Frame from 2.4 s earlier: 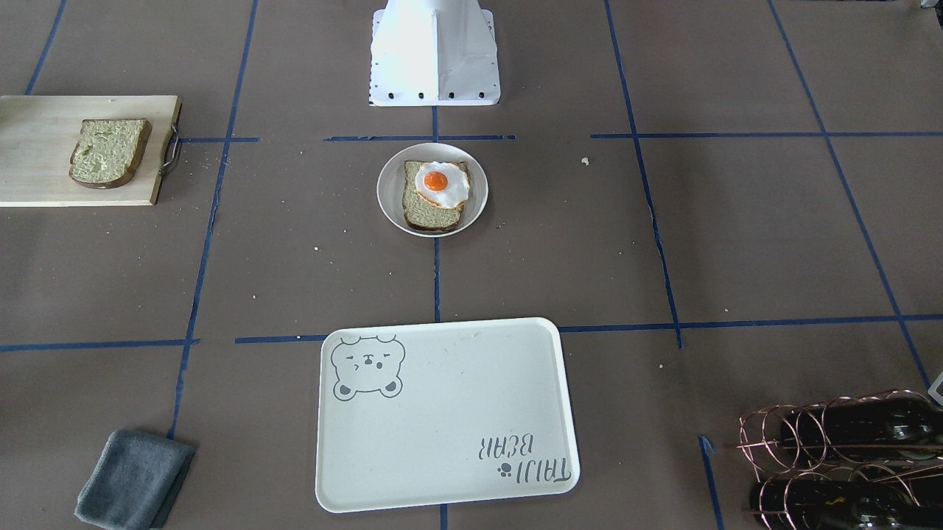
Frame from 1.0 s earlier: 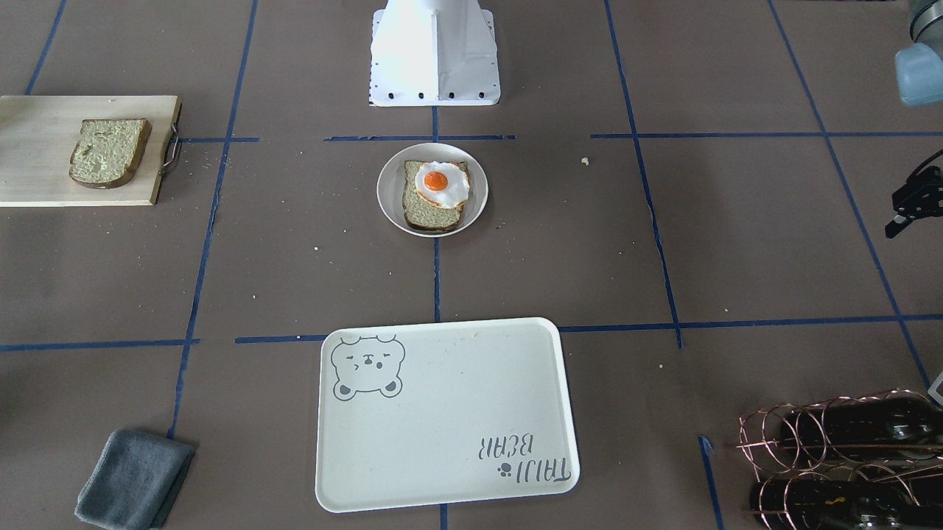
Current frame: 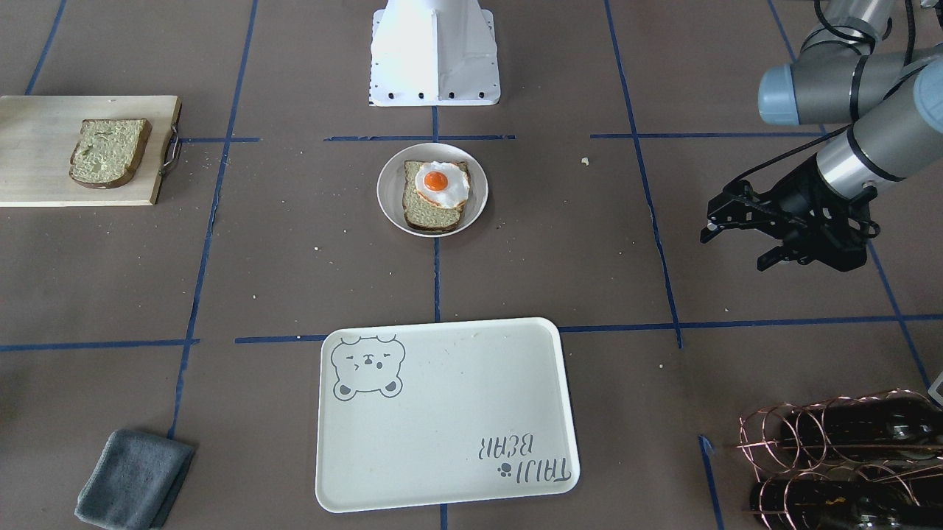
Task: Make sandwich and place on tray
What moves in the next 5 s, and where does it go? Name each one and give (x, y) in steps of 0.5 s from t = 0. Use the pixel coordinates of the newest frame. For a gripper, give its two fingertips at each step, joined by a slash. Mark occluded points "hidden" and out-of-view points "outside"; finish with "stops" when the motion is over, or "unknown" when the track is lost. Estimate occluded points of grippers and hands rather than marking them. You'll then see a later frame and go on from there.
slice of bread: (109, 152) (109, 152) (109, 152) (109, 152) (109, 152) (109, 152) (108, 151) (107, 151) (106, 150) (134, 148) (163, 145)
robot's left gripper: (757, 265)/(705, 239) (704, 250)/(652, 229) (679, 248)/(627, 230) stops
robot's right gripper: outside (33, 148)/outside (76, 143)/(29, 145) (94, 146)/(50, 148) (94, 147)/(55, 148) (93, 147)/(61, 148) (94, 147)/(64, 148) (91, 148)/(70, 149) (89, 149)/(83, 149) (103, 138)/(96, 139) (126, 135)/(122, 137)

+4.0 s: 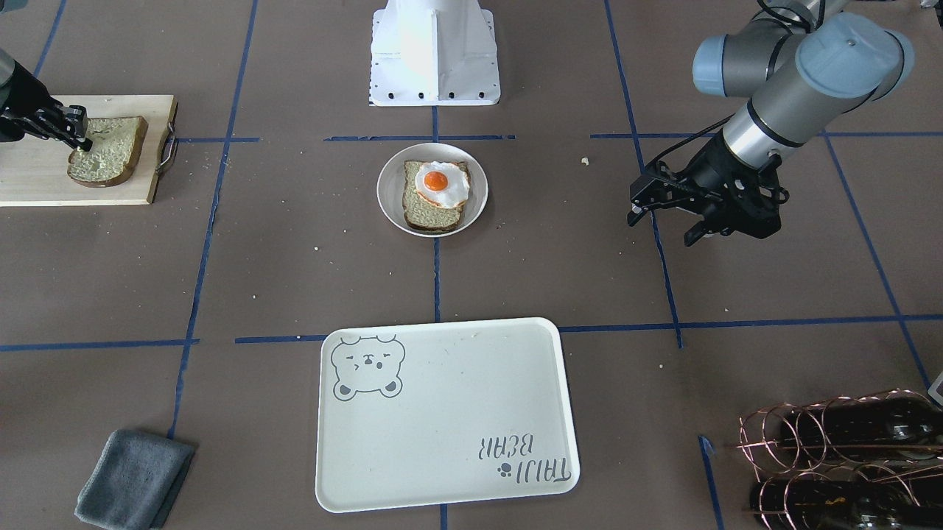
slice of bread: (106, 150) (134, 148) (163, 145) (273, 155) (382, 168) (404, 175) (425, 182) (438, 185) stops
robot's left gripper: (682, 242)/(630, 223) (682, 242)/(630, 224) (682, 244)/(630, 226) (682, 245)/(631, 227) (682, 246)/(631, 230) (683, 248)/(632, 232) (682, 249)/(631, 233) (641, 239)/(591, 224) (559, 208)/(515, 200) (512, 188)/(480, 183) (494, 182)/(470, 179)
robot's right gripper: (89, 149)/(83, 149) (103, 138)/(96, 139) (126, 135)/(122, 137) (241, 161)/(237, 163) (375, 164)/(371, 165) (416, 172)/(412, 173) (417, 178)/(409, 179) (421, 180)/(379, 185) (360, 195)/(308, 195) (305, 202)/(247, 203) (277, 209)/(218, 209)

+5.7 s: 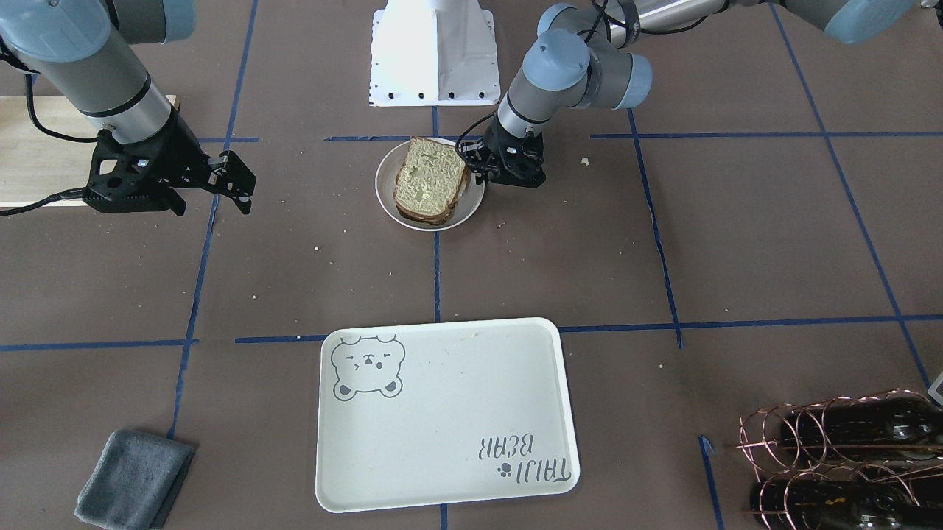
slice of bread: (430, 178) (417, 173) (418, 210) (427, 292) (437, 370) (442, 396) (446, 423) stops
round white plate: (429, 184) (417, 179) (417, 212) (424, 290) (433, 363) (438, 389) (442, 414) stops
bread slice with fried egg: (430, 188) (419, 183) (418, 216) (425, 292) (432, 363) (435, 387) (438, 411) stops
robot's left gripper: (478, 183)/(476, 183) (468, 177)/(466, 176) (467, 189)/(465, 189) (468, 255)/(466, 256) (467, 325)/(466, 327) (468, 354)/(467, 356) (478, 342)/(469, 355) (531, 304)/(497, 324) (610, 274)/(561, 282) (704, 260)/(647, 261) (855, 256)/(789, 248)
robot's right gripper: (245, 210)/(185, 211) (190, 210)/(126, 216) (103, 208)/(36, 218) outside outside outside outside outside outside outside outside

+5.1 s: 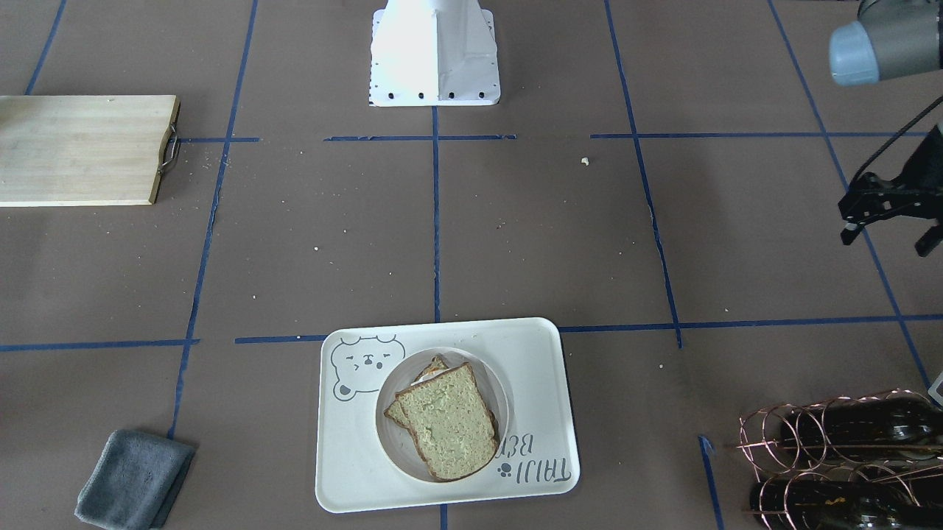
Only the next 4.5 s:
robot's left gripper: (910, 252)/(841, 241) outside/(933, 229) outside outside outside outside outside outside stops

